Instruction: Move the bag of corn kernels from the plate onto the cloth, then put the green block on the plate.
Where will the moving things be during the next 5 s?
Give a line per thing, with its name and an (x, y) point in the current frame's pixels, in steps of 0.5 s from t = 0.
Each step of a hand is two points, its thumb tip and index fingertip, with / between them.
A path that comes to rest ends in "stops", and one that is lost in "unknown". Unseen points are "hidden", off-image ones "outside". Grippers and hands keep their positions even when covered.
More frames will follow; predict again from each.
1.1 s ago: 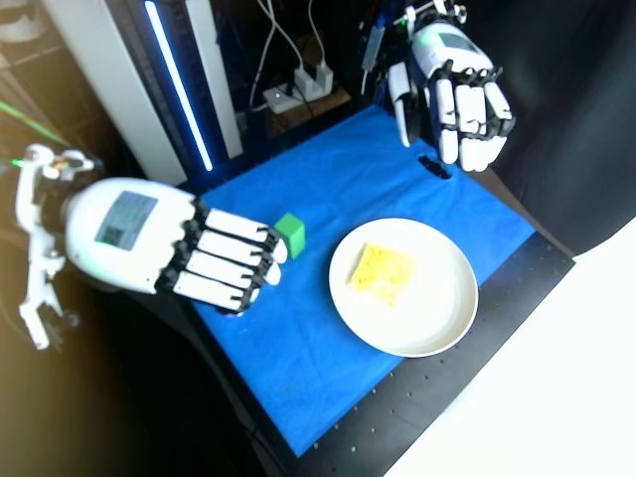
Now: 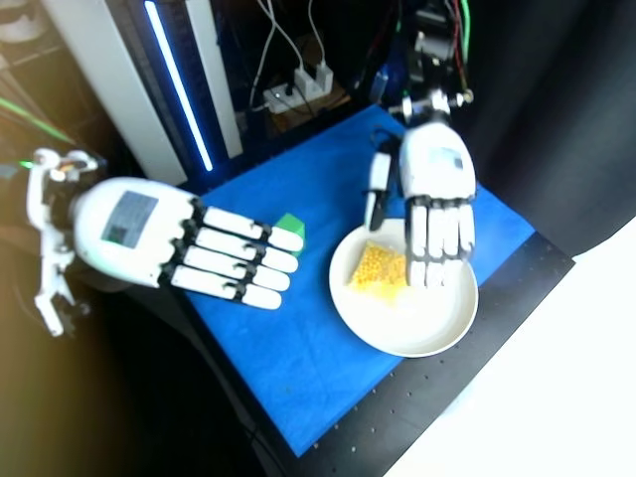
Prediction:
bag of yellow corn kernels: (382, 273) (383, 269) (386, 259) (385, 228) (381, 167) (364, 169) (347, 197) (347, 197) (347, 197) (347, 197) hidden
left white robot hand: (227, 236)/(301, 243) (227, 236)/(300, 244) (229, 235)/(302, 244) (229, 235)/(301, 245) (228, 235)/(299, 246) (230, 226)/(303, 239) (233, 219)/(305, 235) (265, 221)/(326, 230) (277, 225)/(321, 228) (304, 221)/(336, 221) (370, 222)/(403, 222)
right white robot hand: (371, 230)/(416, 285) (361, 244)/(387, 300) (370, 245)/(388, 292) (370, 218)/(387, 253) (369, 159)/(384, 189) (347, 139)/(386, 172) (338, 124)/(413, 159) (376, 121)/(453, 139) (387, 119)/(465, 133) (391, 123)/(464, 136) (393, 132)/(456, 144)

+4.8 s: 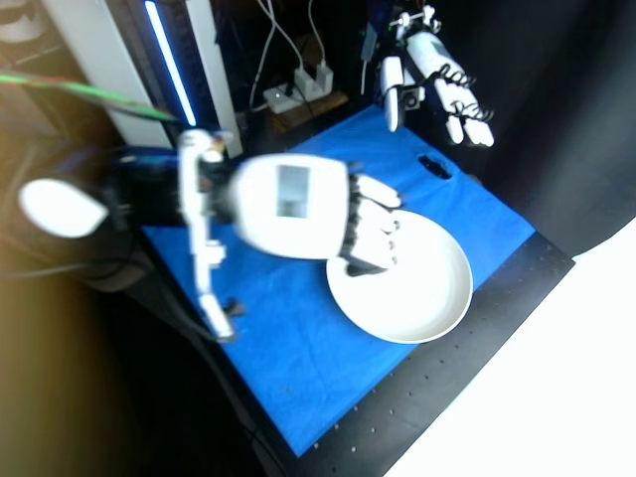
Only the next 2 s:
left white robot hand: (358, 207)/(394, 209) (397, 256)/(425, 252) (388, 246)/(438, 247) (378, 235)/(451, 242) (373, 229)/(459, 238)

